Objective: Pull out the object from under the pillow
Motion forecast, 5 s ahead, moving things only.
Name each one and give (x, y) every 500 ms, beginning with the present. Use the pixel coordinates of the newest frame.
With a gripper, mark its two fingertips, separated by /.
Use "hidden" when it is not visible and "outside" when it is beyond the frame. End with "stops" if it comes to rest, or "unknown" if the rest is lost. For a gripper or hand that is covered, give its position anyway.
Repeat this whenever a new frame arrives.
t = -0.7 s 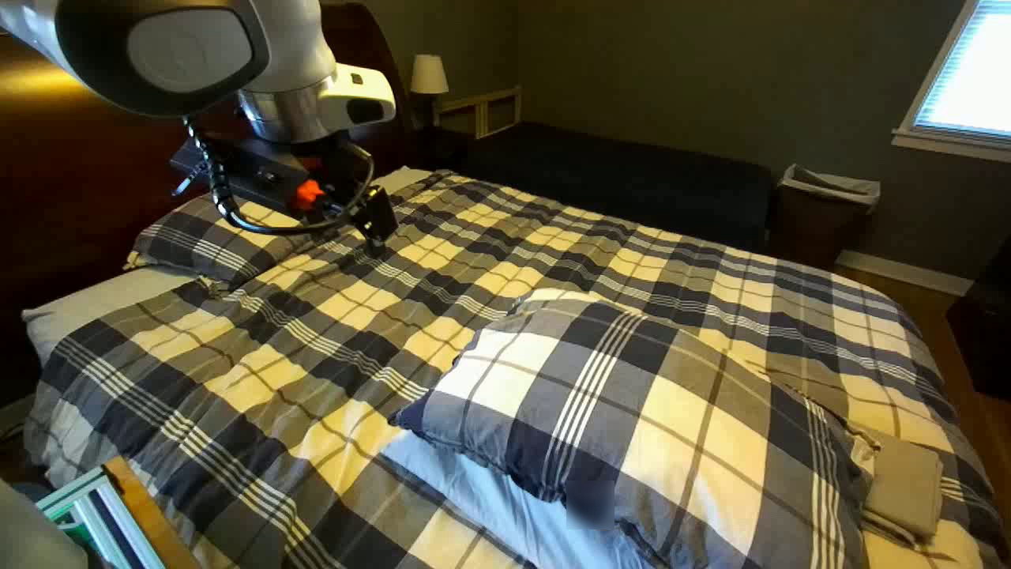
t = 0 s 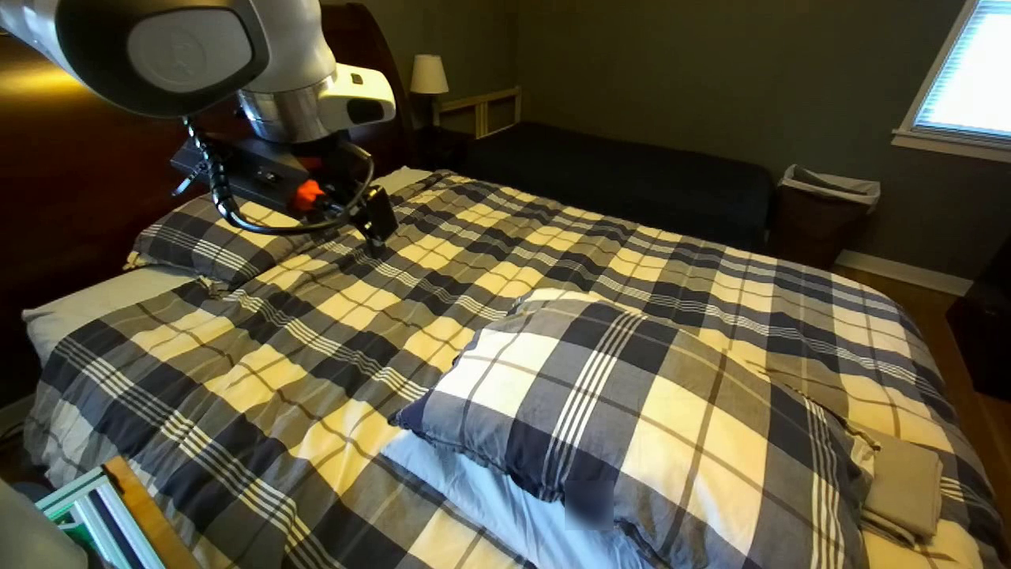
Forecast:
gripper: (380, 254)/(326, 234) (383, 275)/(326, 264) (412, 276)/(360, 282) (443, 288)/(397, 303) (434, 291)/(391, 306) (432, 293)/(389, 308) (447, 306)/(413, 328) (467, 323)/(437, 346) (477, 339)/(449, 361) (486, 350)/(461, 373) (482, 363)/(467, 377)

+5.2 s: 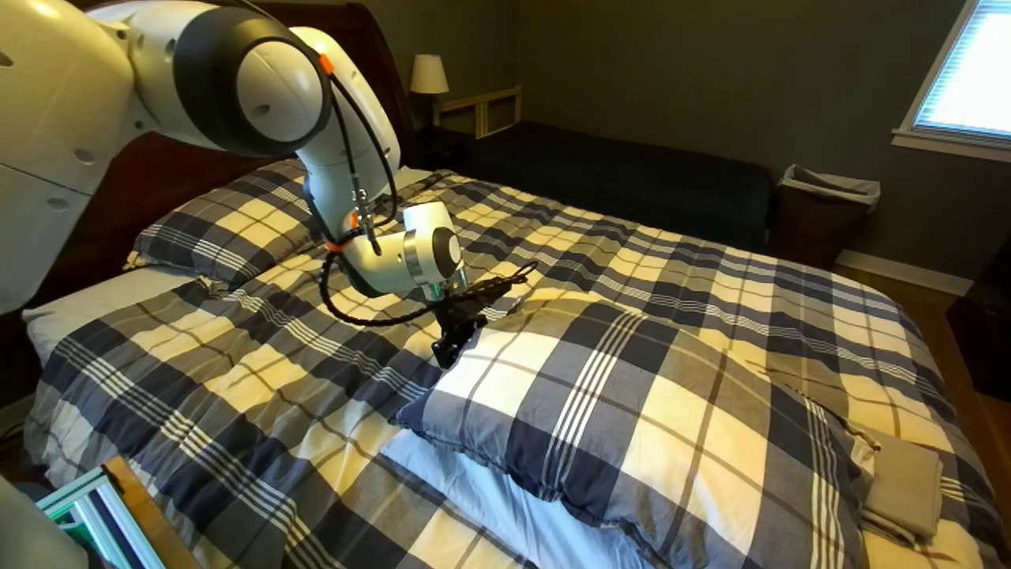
black remote control: hidden (471, 347) (458, 338) (442, 331) (426, 324) (414, 323) (403, 348) (400, 357) stops
gripper: (479, 365)/(466, 376) (460, 359)/(457, 362) (447, 349)/(444, 351) (432, 338)/(430, 339) (410, 333)/(409, 334) (393, 334)/(391, 335) (396, 334)/(383, 341) (407, 317)/(378, 333) (426, 285)/(393, 300) (447, 259)/(408, 273) (463, 237)/(416, 248)

